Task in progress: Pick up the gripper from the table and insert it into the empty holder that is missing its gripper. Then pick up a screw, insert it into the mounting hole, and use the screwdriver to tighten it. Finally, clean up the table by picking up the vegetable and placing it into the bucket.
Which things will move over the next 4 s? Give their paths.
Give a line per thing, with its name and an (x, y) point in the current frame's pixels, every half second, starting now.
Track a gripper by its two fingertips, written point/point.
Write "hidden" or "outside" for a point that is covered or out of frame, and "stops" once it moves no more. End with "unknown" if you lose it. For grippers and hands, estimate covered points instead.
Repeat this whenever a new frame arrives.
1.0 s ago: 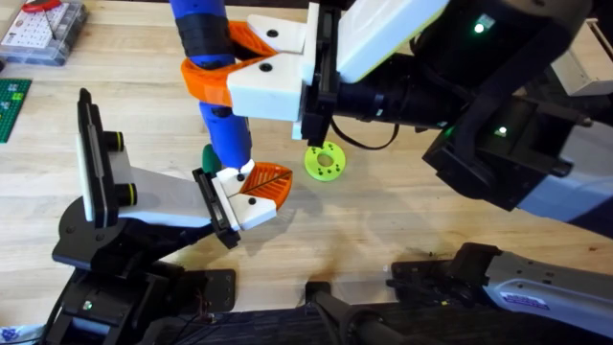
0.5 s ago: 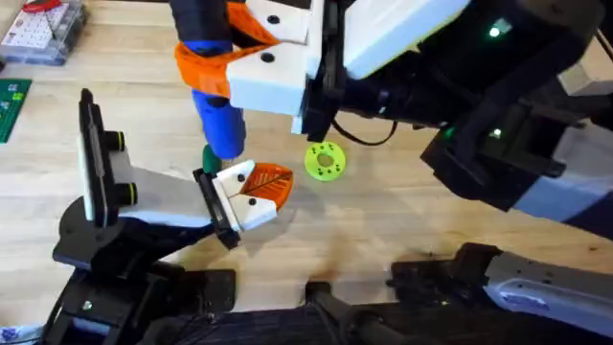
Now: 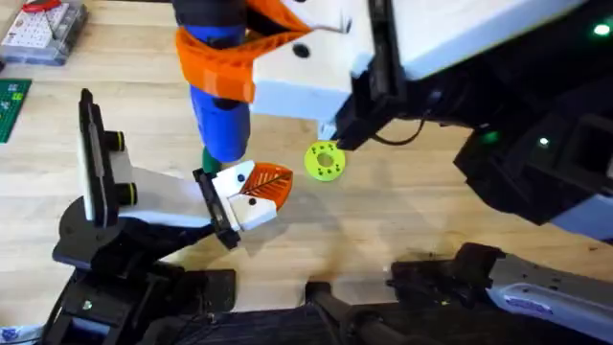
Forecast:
blue electric screwdriver: (215, 65) (212, 70) (209, 74) (207, 79) (209, 80) (211, 81) (212, 79) (208, 59) (276, 46)
right gripper: (179, 40)/(207, 0) (179, 54)/(203, 15) (179, 68)/(199, 29) (179, 82)/(194, 44) (182, 83)/(197, 45) (184, 84)/(199, 47) (183, 75)/(201, 40) (171, 29)/(203, 0) (255, 10)/(272, 0)

